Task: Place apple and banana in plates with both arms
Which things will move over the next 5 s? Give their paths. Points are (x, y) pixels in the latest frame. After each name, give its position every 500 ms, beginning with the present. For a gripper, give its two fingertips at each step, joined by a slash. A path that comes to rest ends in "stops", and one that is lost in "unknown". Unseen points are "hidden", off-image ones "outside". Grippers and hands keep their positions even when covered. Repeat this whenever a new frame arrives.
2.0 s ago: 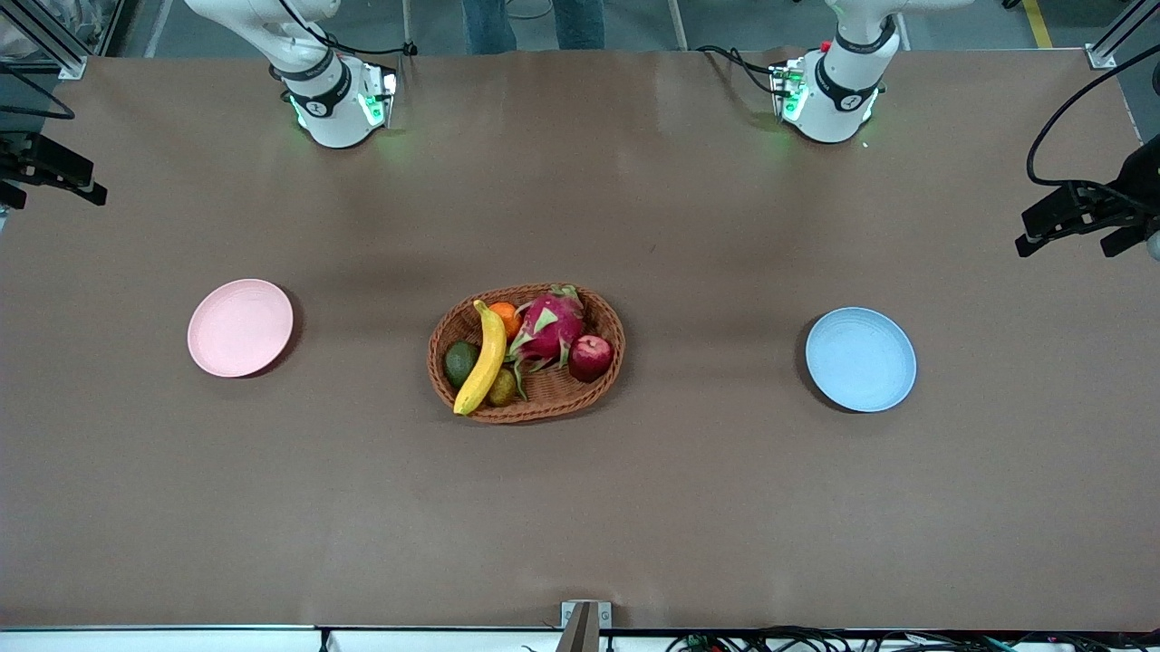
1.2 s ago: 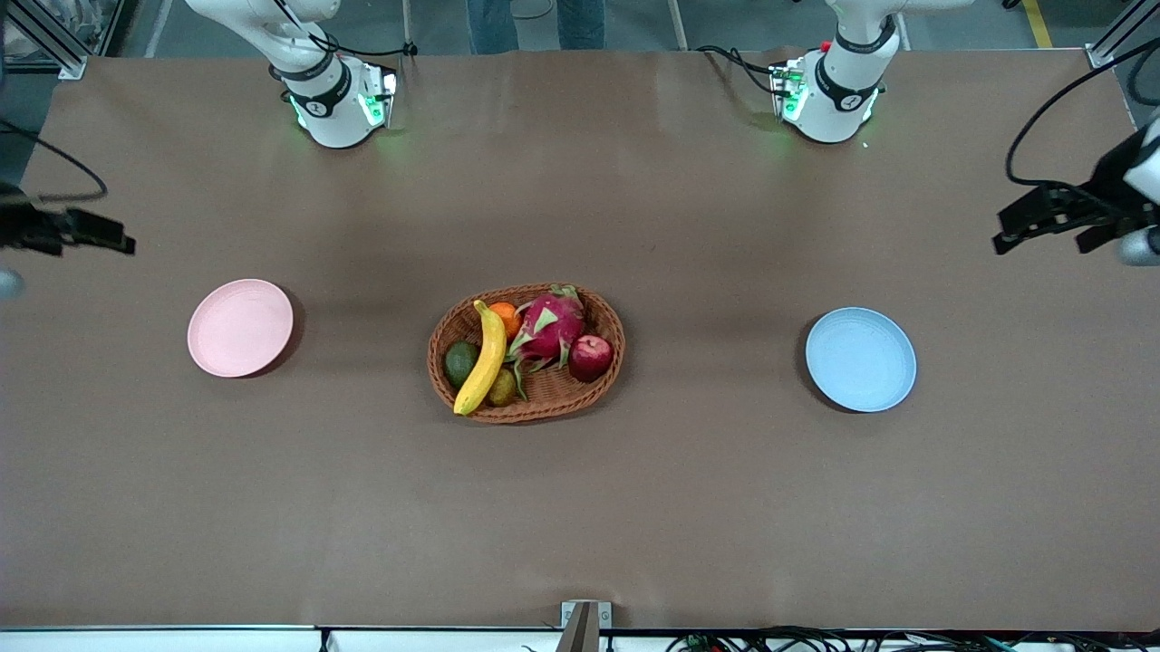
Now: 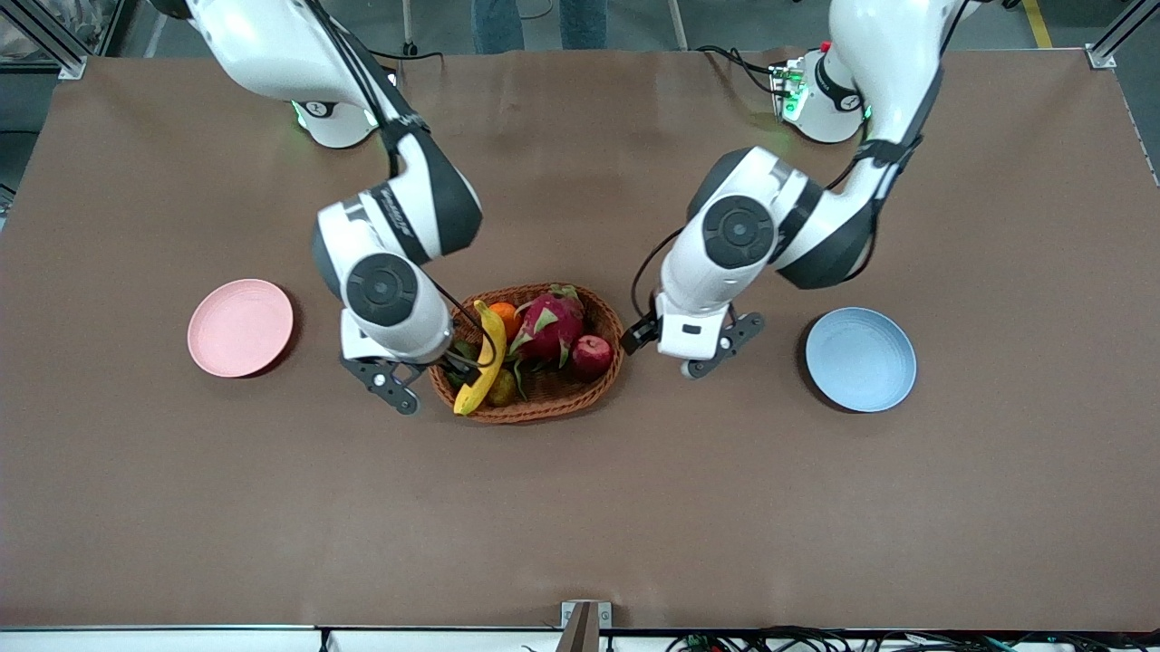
yellow banana: (484, 359) (484, 359) (484, 359) (482, 359) (455, 362) (362, 358) (246, 339) (222, 315) (250, 321) stops
red apple: (591, 355) (591, 355) (591, 355) (591, 355) (591, 355) (594, 356) (602, 360) (731, 371) (841, 349) (850, 343) (858, 337)
robot's left gripper: (639, 343)/(681, 310) (604, 359)/(631, 319) (593, 354)/(619, 314) (590, 364)/(615, 325) (585, 374)/(607, 333) (585, 369)/(601, 337) (602, 374)/(618, 339) (726, 384)/(747, 347) (841, 357)/(869, 329) (858, 350)/(886, 326) (857, 347)/(883, 324)
robot's right gripper: (419, 338)/(462, 372) (456, 363)/(491, 400) (460, 363)/(492, 397) (474, 368)/(492, 384) (448, 371)/(464, 386) (348, 368)/(369, 379) (244, 347)/(265, 353) (221, 319)/(236, 321) (251, 323)/(262, 324) (240, 331)/(261, 332) (219, 361)/(254, 362)

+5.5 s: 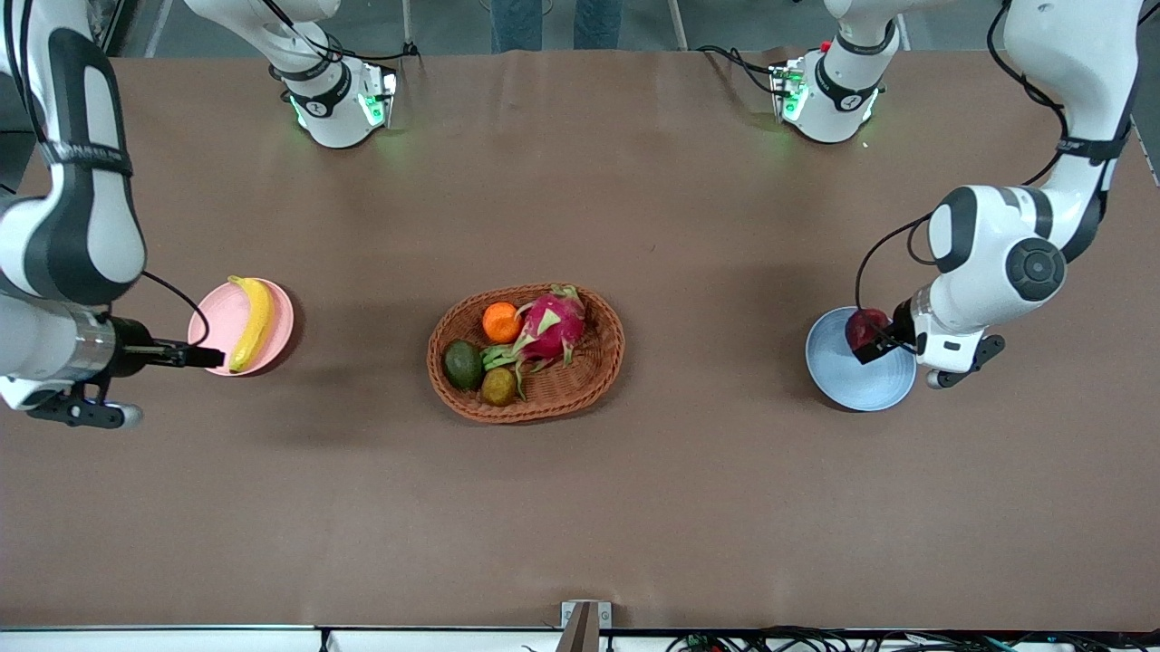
robot's left gripper: (865, 350)/(903, 323) (925, 329)/(982, 314) (998, 285)/(1071, 279) (1029, 264)/(1110, 260) (1018, 245)/(1099, 241) (1026, 244)/(1108, 243) (1023, 245)/(1105, 244) (1016, 244)/(1098, 244) stops
robot's right gripper: (165, 351)/(219, 358) (105, 315)/(169, 324) (91, 318)/(157, 328) (84, 309)/(151, 318) (62, 287)/(130, 298) (66, 281)/(133, 290) (67, 216)/(135, 224) (54, 195)/(123, 203) stops

